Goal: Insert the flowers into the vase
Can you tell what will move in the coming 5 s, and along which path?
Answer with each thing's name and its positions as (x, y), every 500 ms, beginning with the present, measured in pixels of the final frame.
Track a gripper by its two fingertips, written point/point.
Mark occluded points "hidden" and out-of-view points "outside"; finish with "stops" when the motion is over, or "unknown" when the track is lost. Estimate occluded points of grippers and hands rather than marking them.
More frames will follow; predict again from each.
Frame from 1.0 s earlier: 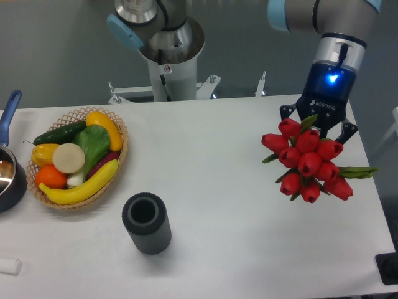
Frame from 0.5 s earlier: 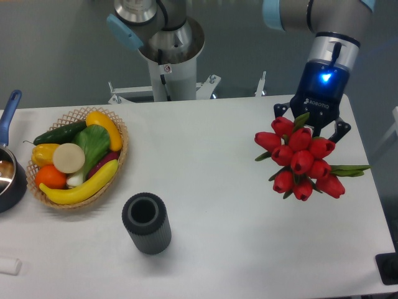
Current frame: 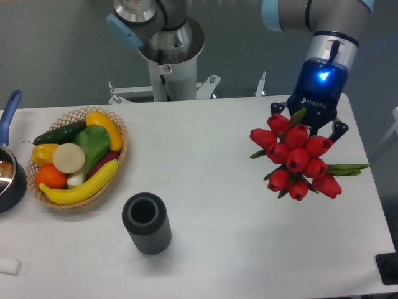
red tulip bouquet: (298, 158) (252, 162) (212, 144) (174, 130) (146, 130) (118, 130) (115, 142) (124, 160) (134, 179) (141, 190) (145, 197)
gripper: (301, 169)/(285, 164) (258, 185)/(244, 176) (202, 178)/(190, 167) (175, 160)/(165, 149) (146, 158)/(138, 146) (115, 159)/(108, 147) (101, 169)/(95, 156) (108, 181)/(102, 168) (128, 198)/(121, 184) (137, 208)/(129, 194) (141, 215)/(133, 201)

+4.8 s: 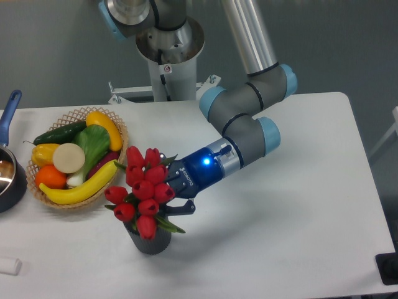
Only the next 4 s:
red tulip bouquet: (144, 195) (146, 200) (148, 204) (149, 208) (151, 203) (152, 171) (152, 159) (151, 159) (150, 156)
dark grey ribbed vase: (147, 224) (147, 224) (148, 224) (149, 224) (153, 220) (166, 201) (171, 194) stops
gripper: (139, 212)/(131, 198) (142, 217)/(133, 201) (153, 223)/(137, 196) (161, 227)/(139, 191) (193, 213)/(165, 182) (241, 196)/(206, 173) (259, 175)/(221, 156) (289, 159)/(249, 147) (360, 113)/(315, 109)

